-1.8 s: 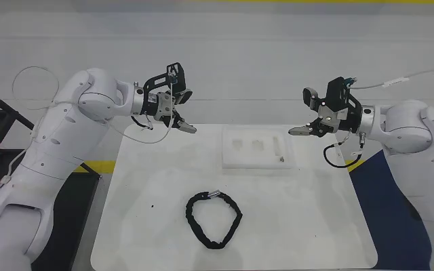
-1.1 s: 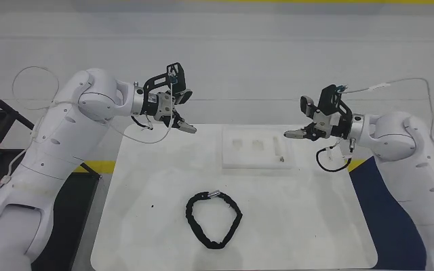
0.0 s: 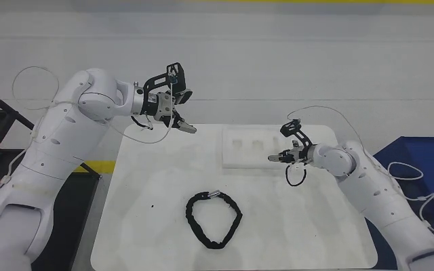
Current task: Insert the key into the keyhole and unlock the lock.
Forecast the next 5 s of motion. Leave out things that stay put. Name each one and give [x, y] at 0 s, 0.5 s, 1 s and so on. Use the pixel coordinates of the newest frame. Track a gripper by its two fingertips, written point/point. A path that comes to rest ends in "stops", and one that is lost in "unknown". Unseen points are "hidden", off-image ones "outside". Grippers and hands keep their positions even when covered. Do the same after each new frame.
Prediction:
robot's right gripper: [268, 160]/[291, 147] [264, 160]/[288, 153] [263, 160]/[288, 152] [263, 163]/[290, 154] [267, 162]/[287, 157] [272, 162]/[286, 159] [275, 161]/[284, 159] [278, 161]/[283, 160] [282, 159]/[283, 159] [282, 156]/[282, 156] [277, 155]/[277, 155]

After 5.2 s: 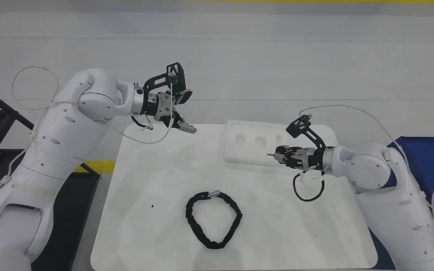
robot's left gripper: [190, 95]/[196, 133] [190, 95]/[196, 133] [190, 95]/[196, 133] [200, 134]/[201, 169] [211, 164]/[203, 200] [210, 165]/[201, 201] [218, 167]/[211, 204] [216, 175]/[210, 212] [215, 173]/[215, 209] [212, 173]/[213, 209] [213, 175]/[215, 212]

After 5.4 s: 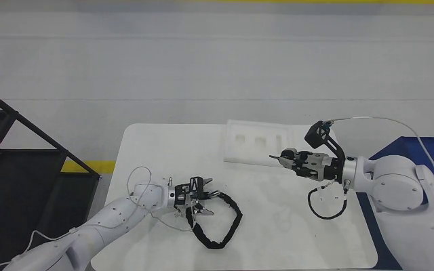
small metal key: [277, 158] [277, 158] [277, 158] [277, 158] [272, 168] [266, 172] [264, 173] [259, 176] [257, 175] [257, 172] [257, 171]
black chain lock: [214, 220] [214, 218] [214, 217] [216, 216] [222, 190] [227, 187] [228, 178] [236, 183] [237, 177] stops
robot's left gripper: [211, 178]/[213, 215] [214, 181]/[216, 207] [215, 190]/[216, 191] [221, 187]/[221, 190] [233, 177]/[233, 180] [235, 166]/[235, 168] [235, 165]/[235, 167] [247, 169]/[247, 172] [246, 165]/[246, 167] stops
robot's right gripper: [278, 160]/[278, 160] [278, 160]/[278, 160] [278, 160]/[278, 160] [278, 160]/[278, 160] [273, 171]/[273, 170] [266, 174]/[266, 173] [266, 174]/[266, 173] [258, 179]/[258, 178] [257, 177]/[258, 177] [258, 174]/[258, 173] [258, 173]/[259, 172]

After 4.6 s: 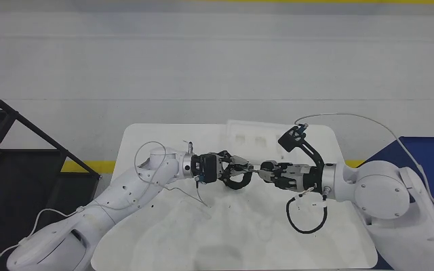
small metal key: [258, 171] [257, 171] [256, 172] [253, 172] [251, 172] [251, 181] [262, 198] [276, 203] stops
black chain lock: [238, 176] [238, 176] [239, 177] [239, 178] [239, 178] [238, 178] [237, 178] [230, 177] [215, 179] [205, 180] [204, 177]
robot's left gripper: [249, 165]/[249, 167] [248, 165]/[248, 167] [249, 167]/[249, 169] [250, 167]/[250, 169] [248, 167]/[248, 169] [248, 168]/[248, 170] [245, 168]/[245, 170] [235, 166]/[235, 168] [217, 163]/[217, 165] [211, 160]/[211, 162] [210, 159]/[210, 162]
robot's right gripper: [258, 173]/[258, 173] [258, 173]/[258, 173] [257, 175]/[258, 174] [253, 175]/[254, 174] [252, 174]/[253, 173] [248, 173]/[248, 173] [242, 175]/[265, 152] [258, 185]/[279, 148] [273, 202]/[290, 167] [279, 210]/[293, 179] [274, 211]/[289, 180]

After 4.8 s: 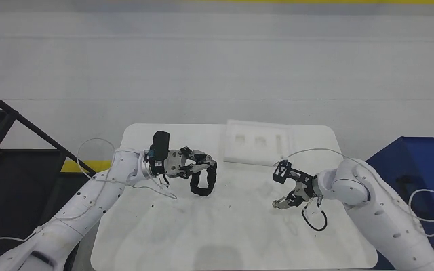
small metal key: [277, 203] [277, 203] [277, 203] [277, 203] [277, 203] [275, 178] [275, 160] [275, 157] [276, 155] [278, 153] [281, 154]
robot's right gripper: [279, 210]/[293, 179] [270, 224]/[285, 192] [270, 218]/[279, 200] [273, 210]/[276, 205] [272, 205]/[272, 204] [277, 177]/[277, 177] [274, 163]/[274, 163] [274, 160]/[274, 160] [274, 157]/[274, 157] [276, 155]/[276, 155] [281, 155]/[281, 155]

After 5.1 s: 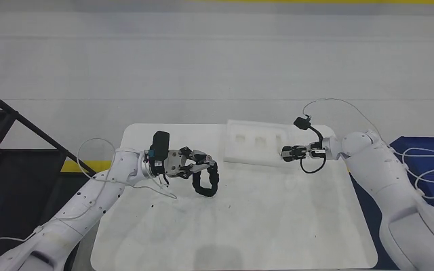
small metal key: [282, 154] [281, 154] [282, 156] [283, 157] [283, 157] [297, 158] stops
white foam block: [260, 144] [260, 144] [260, 144] [260, 144] [260, 144] [268, 165] stops
robot's right gripper: [280, 155]/[280, 155] [280, 153]/[280, 153] [281, 153]/[281, 153] [281, 153]/[281, 153] [285, 157]/[285, 157] [280, 151]/[302, 152] [279, 151]/[305, 146] [289, 160]/[303, 150] [294, 159]/[299, 156] stops

